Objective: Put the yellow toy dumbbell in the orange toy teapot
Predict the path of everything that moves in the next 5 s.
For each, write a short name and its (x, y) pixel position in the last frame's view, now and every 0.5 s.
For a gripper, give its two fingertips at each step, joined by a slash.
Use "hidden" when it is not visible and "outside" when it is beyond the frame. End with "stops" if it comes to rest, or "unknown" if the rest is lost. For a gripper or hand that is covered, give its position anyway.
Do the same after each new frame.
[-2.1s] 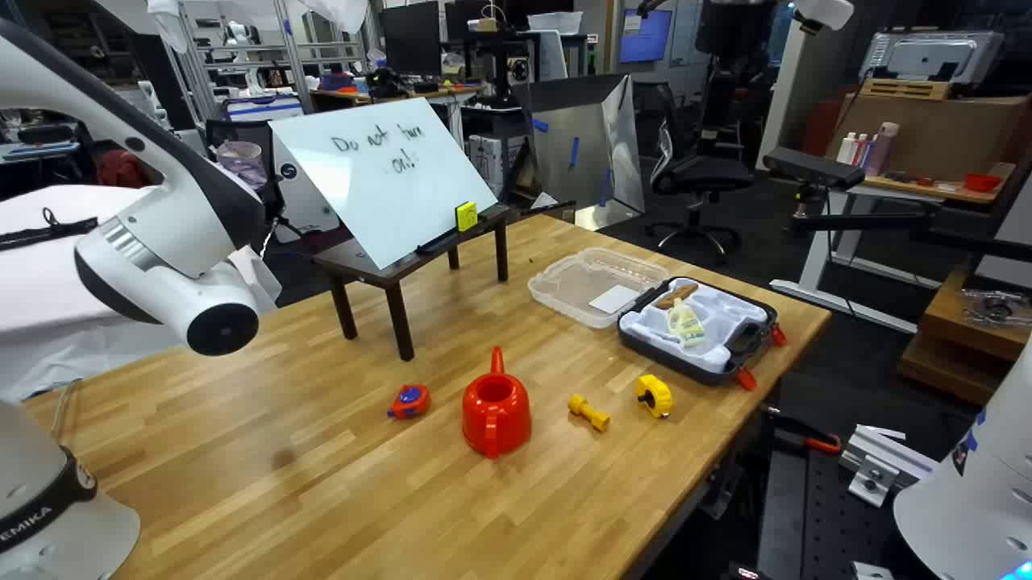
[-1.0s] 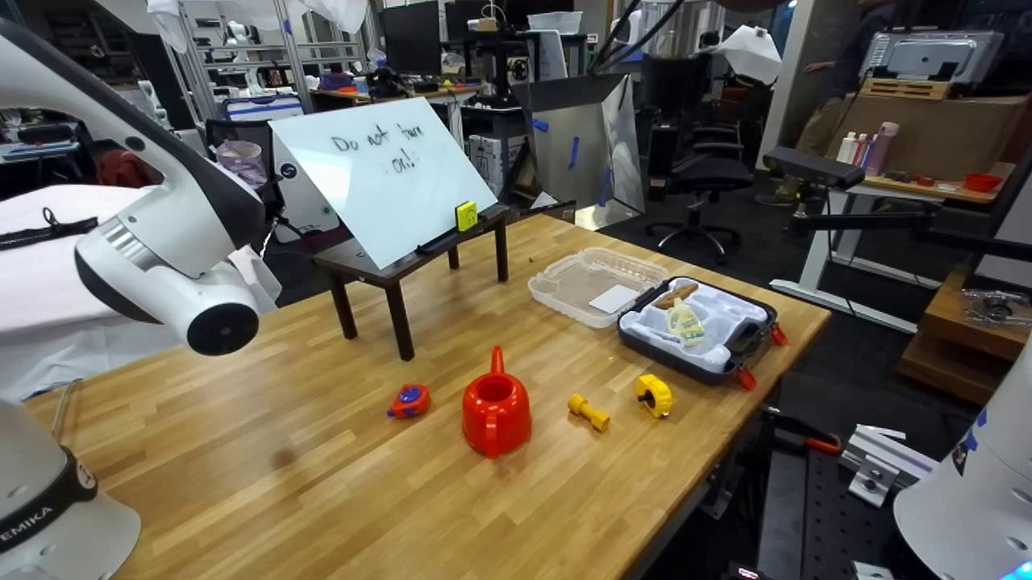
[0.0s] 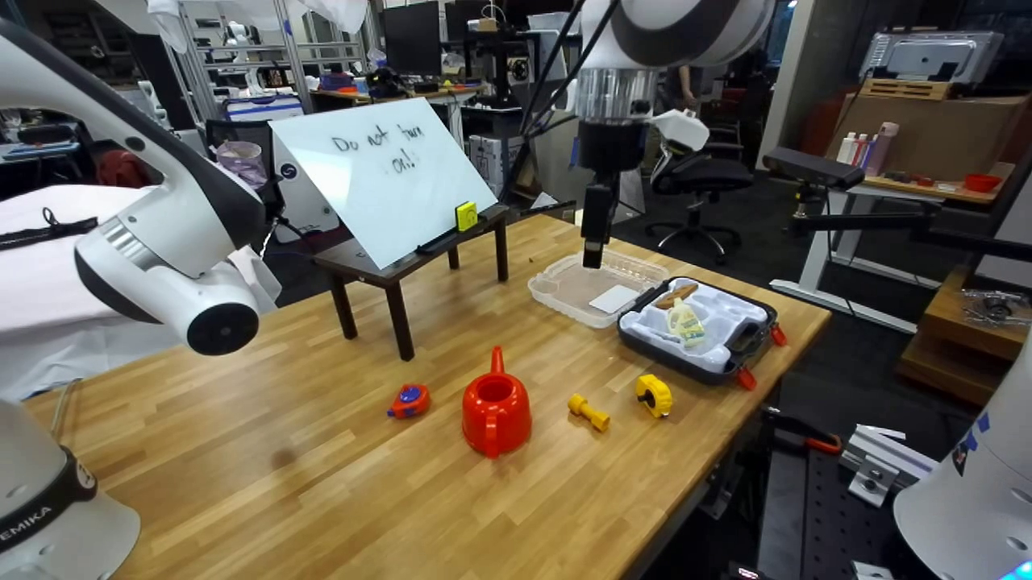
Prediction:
gripper: (601, 239)/(594, 262) (592, 253)/(586, 275) (596, 271)/(588, 294) (604, 331)/(590, 352) (606, 341)/(591, 362) (602, 346)/(586, 367) (603, 367)/(585, 390) (598, 377)/(581, 401) (597, 379)/(581, 404) (594, 380)/(574, 406) (591, 383)/(566, 410)

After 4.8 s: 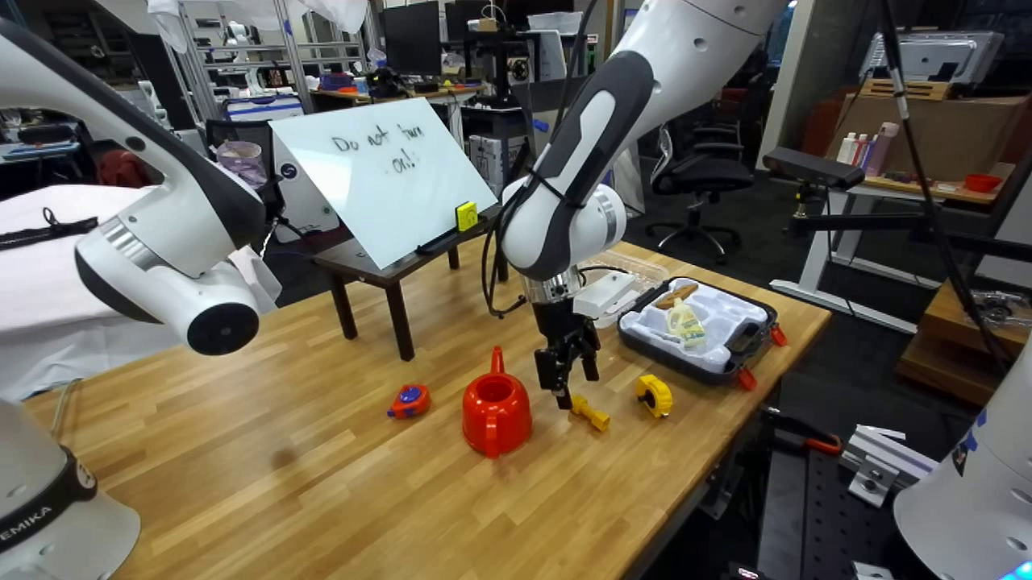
yellow toy dumbbell: (589, 412) (589, 412) (589, 412) (587, 410) (582, 395) (574, 347) (550, 329) (541, 324) (510, 332) (473, 336) (468, 332)
gripper: (591, 379)/(569, 406) (594, 391)/(568, 418) (589, 393)/(565, 416) (583, 403)/(573, 414) (578, 386)/(568, 395) (566, 334)/(558, 343) (532, 308)/(525, 317) (533, 309)/(526, 319) (500, 317)/(493, 326) (464, 325)/(456, 331) (462, 323)/(454, 330)

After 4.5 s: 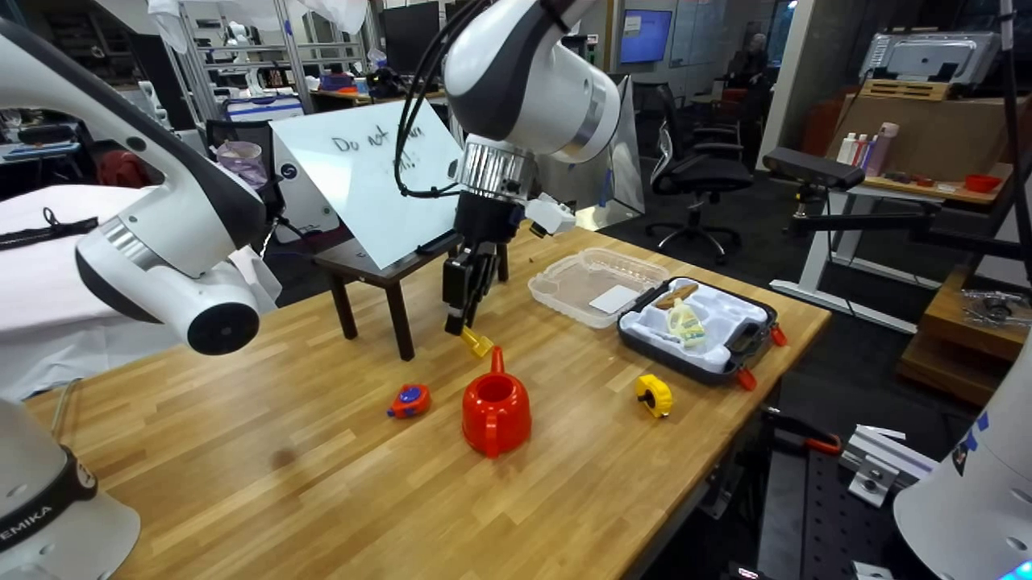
yellow toy dumbbell: (471, 337) (467, 332) (464, 326) (462, 324) (467, 336) (476, 357) (481, 366) (482, 372) (482, 375) (482, 375) hidden
gripper: (464, 325)/(455, 331) (461, 322)/(453, 329) (449, 300)/(438, 306) (461, 309)/(450, 316) (465, 321)/(454, 328) (475, 347)/(463, 355) (480, 349)/(468, 357) (482, 358)/(470, 366) (480, 361)/(468, 369) (482, 358)/(465, 369) (482, 346)/(447, 365)

